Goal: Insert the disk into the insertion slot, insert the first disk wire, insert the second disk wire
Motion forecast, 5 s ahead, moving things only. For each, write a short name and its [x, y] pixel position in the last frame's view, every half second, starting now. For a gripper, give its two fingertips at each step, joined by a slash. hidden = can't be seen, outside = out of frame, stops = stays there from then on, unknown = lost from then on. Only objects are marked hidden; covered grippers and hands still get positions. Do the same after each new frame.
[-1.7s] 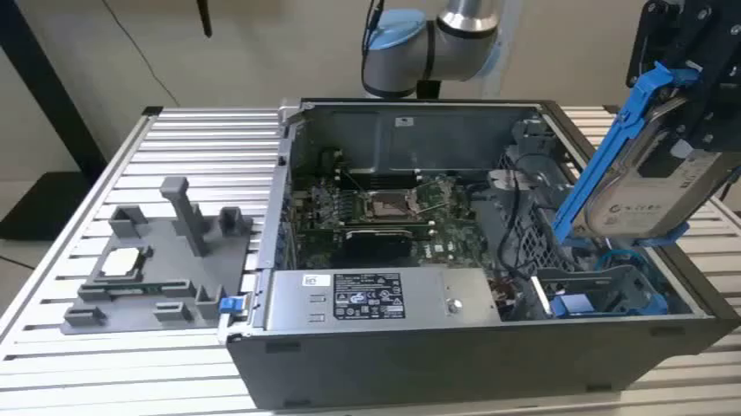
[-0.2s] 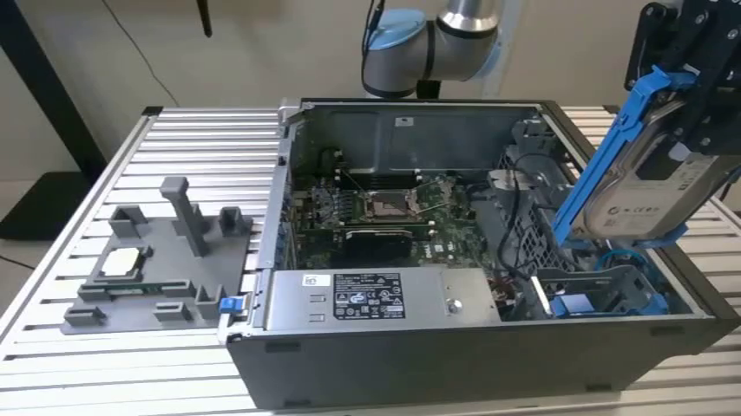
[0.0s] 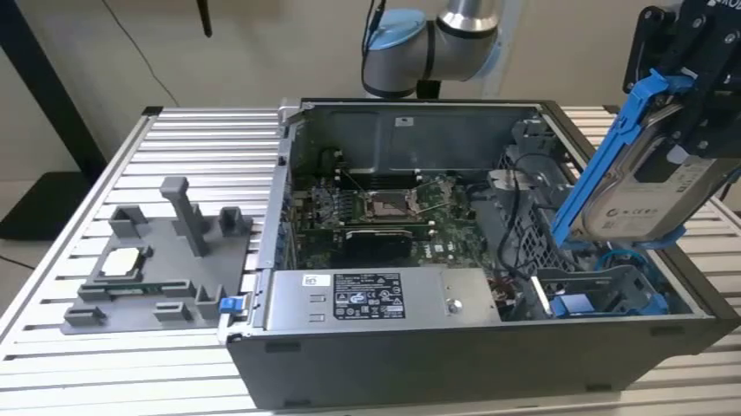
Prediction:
hard disk in blue caddy: [654, 170] [652, 173] [649, 177] [647, 181] [646, 187] [644, 192] [642, 198] [641, 203] [640, 207] stops
gripper: [641, 167]/[641, 167] [638, 171]/[638, 171] [635, 175]/[635, 175] [634, 180]/[634, 180] [634, 183]/[634, 183] [634, 190]/[634, 190] [635, 198]/[635, 198] [633, 203]/[633, 203] stops

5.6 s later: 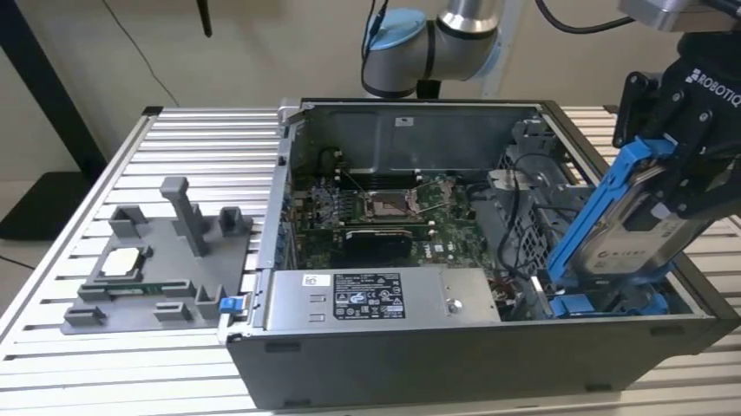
hard disk in blue caddy: [634, 216] [632, 220] [629, 223] [626, 226] [624, 229] [621, 232] [619, 233] [618, 235] [616, 237] stops
gripper: [629, 215]/[629, 215] [627, 219]/[627, 219] [625, 223]/[625, 223] [622, 227]/[622, 227] [621, 230]/[621, 230] [619, 233]/[619, 233] [617, 234]/[617, 234] [615, 234]/[615, 234] [611, 237]/[611, 237] [607, 240]/[607, 240] [605, 242]/[605, 242]

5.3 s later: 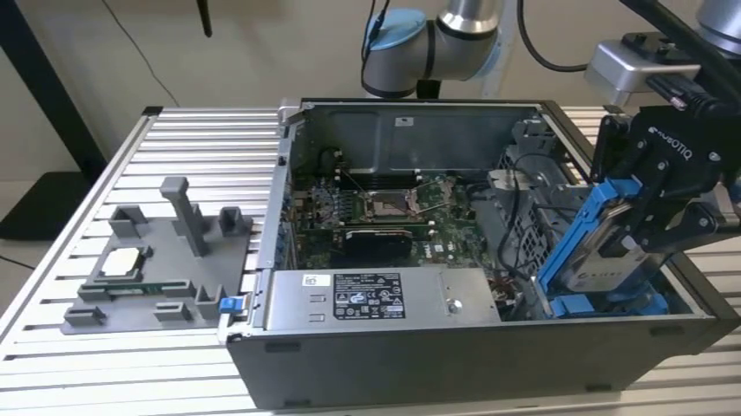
hard disk in blue caddy: [611, 242] [601, 257] [591, 272] [574, 305] stops
gripper: [605, 242]/[605, 242] [605, 242]/[605, 242] [589, 200]/[641, 272] [589, 200]/[641, 272] [589, 200]/[641, 272] [588, 199]/[640, 270] [585, 194]/[635, 262] [584, 190]/[634, 258] [586, 186]/[635, 252] [584, 181]/[632, 245] [581, 179]/[627, 242]

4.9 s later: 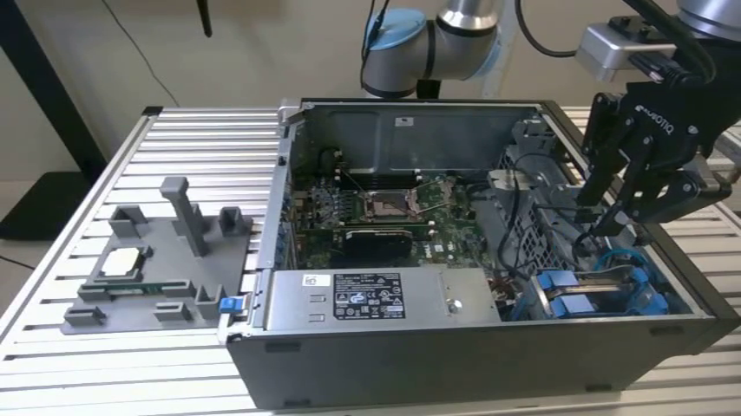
gripper: [582, 179]/[628, 242] [580, 179]/[625, 242] [578, 177]/[621, 241] [575, 173]/[615, 237] [586, 210]/[586, 210] [586, 210]/[586, 210] [586, 210]/[586, 210] [586, 210]/[586, 210] [588, 212]/[588, 212] [592, 218]/[592, 218] [597, 226]/[597, 226]

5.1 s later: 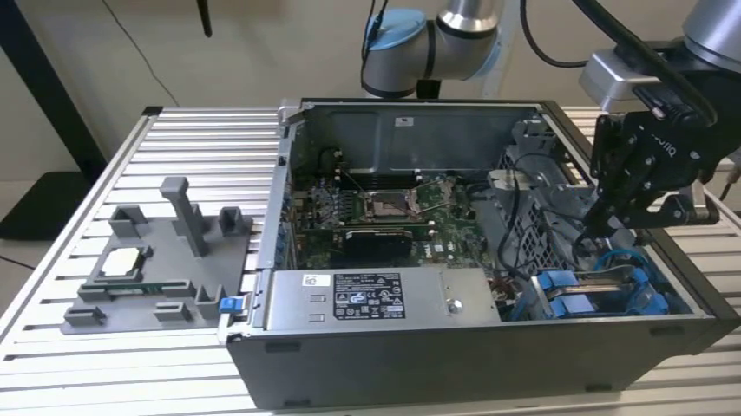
black disk wire: [572, 221] [573, 223] [575, 224] [576, 226] [578, 228] [581, 228] [583, 228] stops
gripper: [598, 228]/[598, 228] [602, 234]/[602, 234] [607, 237]/[607, 237] [611, 241]/[611, 241] [613, 243]/[613, 243] [616, 246]/[616, 246] [620, 249]/[620, 249] [621, 250]/[621, 250] [621, 250]/[621, 250] [620, 253]/[620, 253] [620, 257]/[620, 257]

